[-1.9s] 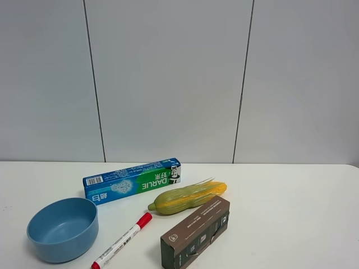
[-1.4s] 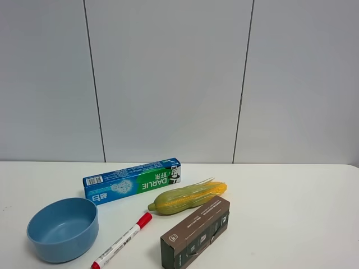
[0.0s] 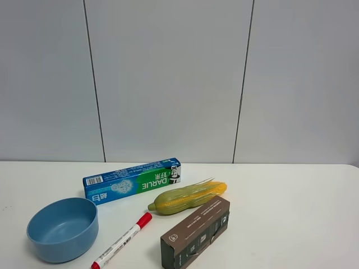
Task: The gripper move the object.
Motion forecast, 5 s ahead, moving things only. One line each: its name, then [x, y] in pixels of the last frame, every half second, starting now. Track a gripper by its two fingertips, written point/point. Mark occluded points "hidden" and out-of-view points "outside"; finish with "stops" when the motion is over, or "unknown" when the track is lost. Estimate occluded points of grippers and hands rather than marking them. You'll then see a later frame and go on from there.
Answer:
black robot gripper: outside [77, 100]/[74, 96] [98, 122]/[94, 117] [117, 141]/[113, 135] [139, 148]/[134, 141] [143, 164]/[137, 156] [141, 172]/[134, 163] [139, 183]/[132, 172] [139, 193]/[131, 180] [137, 194]/[130, 181] [136, 194]/[129, 182]

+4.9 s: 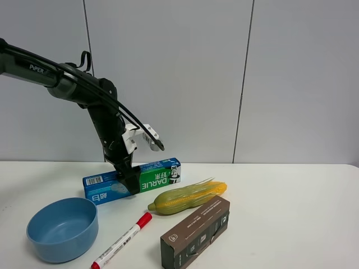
blue and green toothpaste box: [132, 181] [132, 181] [132, 179] [134, 169] [149, 137] [203, 141] [252, 157] [253, 174] [245, 194] [248, 214] [245, 222]
black robot gripper: [136, 194]/[129, 182] [135, 194]/[129, 183] [134, 194]/[129, 184] [136, 182]/[131, 173] [154, 150]/[148, 142] [205, 158]/[197, 150] [256, 175]/[242, 165] [276, 181]/[250, 172] [266, 199]/[235, 194] [270, 220]/[237, 214] [263, 227]/[233, 220]

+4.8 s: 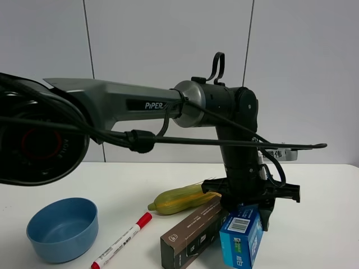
blue and green toothpaste box: [246, 225] [244, 219] [247, 226] [247, 229] [253, 227] [260, 227] stops
black robot gripper: [266, 231]/[234, 225] [261, 223]/[232, 216] [264, 230]/[235, 224] [265, 234]/[236, 227] [273, 234]/[242, 225] [292, 232]/[243, 219] [298, 187]/[242, 176] [243, 138]/[197, 128] [175, 117]/[139, 108] [132, 117]/[98, 109] [104, 134]/[69, 127]

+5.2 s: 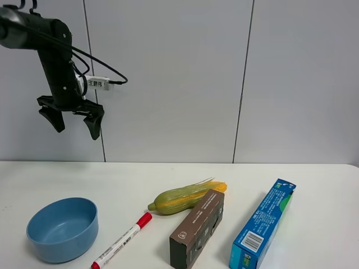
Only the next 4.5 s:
black robot gripper: [95, 140]/[59, 132] [47, 147]/[10, 137] outside outside outside outside outside outside outside outside

